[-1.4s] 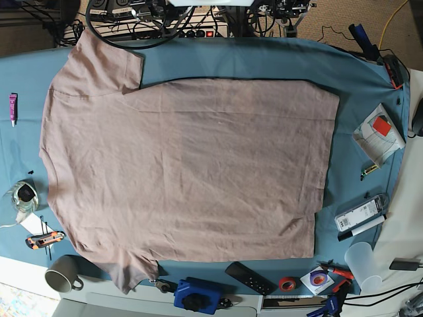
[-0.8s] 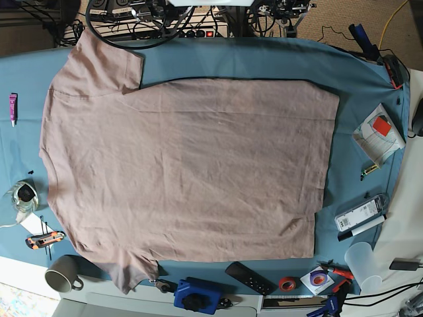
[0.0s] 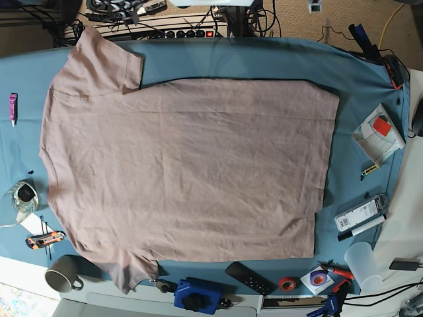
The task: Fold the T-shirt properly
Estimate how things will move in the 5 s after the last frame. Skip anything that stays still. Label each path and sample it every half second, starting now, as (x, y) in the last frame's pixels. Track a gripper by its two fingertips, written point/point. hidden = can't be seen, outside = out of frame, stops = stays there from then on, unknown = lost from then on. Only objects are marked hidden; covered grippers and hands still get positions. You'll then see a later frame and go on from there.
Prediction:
robot's left gripper: outside outside outside (339, 50)/(338, 50) (348, 58)/(330, 58) (348, 59)/(330, 59) (349, 63)/(331, 63) (348, 88)/(330, 89) (342, 104)/(326, 107) (334, 104)/(321, 107) (323, 106)/(322, 106)
robot's right gripper: outside outside outside (66, 50)/(66, 50) (71, 56)/(55, 59) (78, 59)/(67, 58) (85, 56)/(76, 54) (102, 56)/(95, 55) (103, 56)/(95, 54) (103, 55)/(95, 53) (100, 54)/(100, 54)

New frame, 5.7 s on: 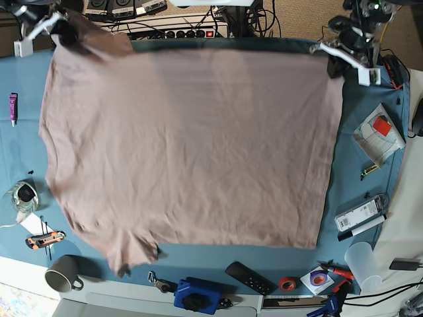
dusty pink T-shirt: (186, 144) (187, 127) (186, 132) (186, 142) (185, 152) (185, 157) (184, 161) (184, 163) stops
robot's left gripper: (335, 80)/(334, 80) (349, 54)/(348, 55) (355, 75)/(354, 76) (342, 91)/(341, 91) (337, 114)/(336, 114) (339, 144)/(338, 144) (337, 159)/(336, 159) (330, 167)/(329, 167) (329, 170)/(328, 170) (335, 175)/(323, 175) (339, 191)/(324, 190)
robot's right gripper: (78, 36)/(77, 36) (59, 24)/(59, 24) (62, 41)/(61, 41) (69, 61)/(69, 61) (55, 94)/(54, 94) (63, 117)/(62, 117) (67, 131)/(67, 131) (74, 147)/(73, 147) (70, 152)/(70, 152) (69, 162)/(60, 161) (54, 180)/(45, 178)

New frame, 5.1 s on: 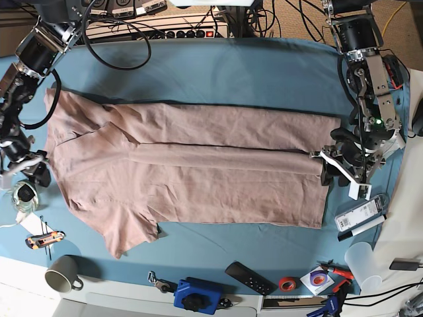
dusty pink T-shirt: (184, 164) (184, 164) (184, 164) (184, 164) (184, 164) (184, 164) (184, 164) (184, 164) (184, 164) (185, 160) (186, 150)
robot's left gripper: (339, 187)/(323, 186) (348, 148)/(331, 146) (342, 104)/(324, 100) (341, 95)/(324, 91) (342, 101)/(325, 97) (348, 127)/(331, 126) (347, 132)/(333, 134) (344, 129)/(332, 132) (336, 130)/(326, 133) (314, 131)/(312, 132) (344, 117)/(343, 117)
robot's right gripper: (53, 179)/(45, 177) (25, 145)/(19, 142) (45, 111)/(37, 108) (49, 105)/(42, 100) (71, 109)/(66, 105) (75, 111)/(70, 106) (76, 110)/(71, 106) (76, 110)/(71, 105) (76, 110)/(71, 106) (75, 110)/(75, 110) (72, 107)/(71, 107)

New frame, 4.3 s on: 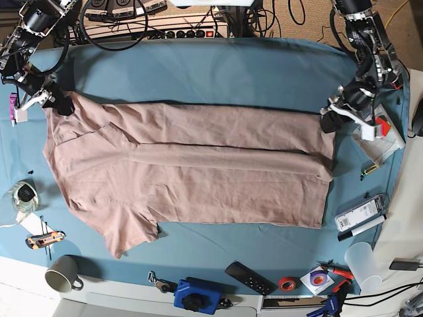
dusty pink T-shirt: (184, 164) (186, 154) (187, 144) (186, 126) (184, 114) stops
robot's left gripper: (327, 132)/(325, 132) (335, 125)/(333, 125) (343, 103)/(342, 104) (345, 83)/(343, 83) (345, 74)/(344, 74) (350, 79)/(341, 79) (362, 96)/(351, 95) (363, 97)/(352, 96) (371, 117)/(360, 117) (357, 124)/(346, 123) (323, 119)/(311, 116)
robot's right gripper: (76, 107)/(75, 106) (75, 110)/(75, 110) (67, 91)/(66, 90) (62, 73)/(62, 73) (56, 62)/(56, 61) (48, 76)/(45, 75) (42, 98)/(40, 97) (41, 76)/(37, 74) (21, 111)/(18, 109) (54, 170)/(46, 169) (78, 169)/(71, 167)

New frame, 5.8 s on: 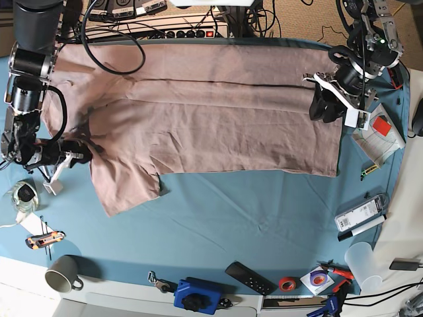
robot's left gripper: (324, 123)/(313, 120) (324, 123)/(312, 120) (322, 122)/(310, 120) (323, 122)/(311, 120) (323, 123)/(311, 121) (323, 125)/(311, 123) (334, 160)/(323, 158) (322, 171)/(312, 170) (332, 172)/(322, 171) (348, 169)/(338, 169) (321, 164)/(315, 164)
robot's right gripper: (92, 148)/(92, 148) (75, 137)/(75, 137) (67, 124)/(67, 124) (55, 146)/(50, 145) (78, 155)/(71, 154) (100, 161)/(95, 159) (106, 158)/(100, 156) stops

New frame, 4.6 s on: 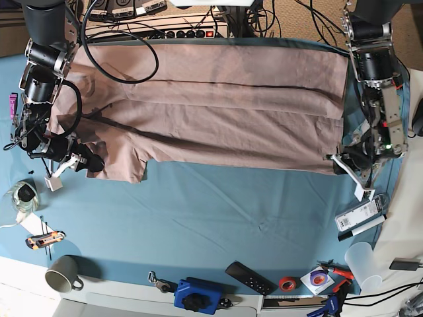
dusty pink T-shirt: (190, 106) (190, 106) (189, 107) (187, 106) (186, 100) (186, 90) (186, 86) stops
robot's left gripper: (342, 167)/(332, 167) (319, 165)/(318, 165) (319, 164)/(318, 164) (316, 156)/(315, 156) (327, 142)/(326, 142) (324, 123)/(323, 123) (325, 119)/(324, 119) (324, 110)/(323, 110) (335, 107)/(317, 102) (348, 104)/(330, 103) (331, 101)/(321, 101)
robot's right gripper: (106, 157)/(101, 155) (104, 155)/(103, 154) (98, 167)/(97, 167) (94, 166)/(94, 166) (70, 147)/(70, 147) (64, 122)/(63, 122) (62, 97)/(62, 97) (79, 69)/(78, 69) stops

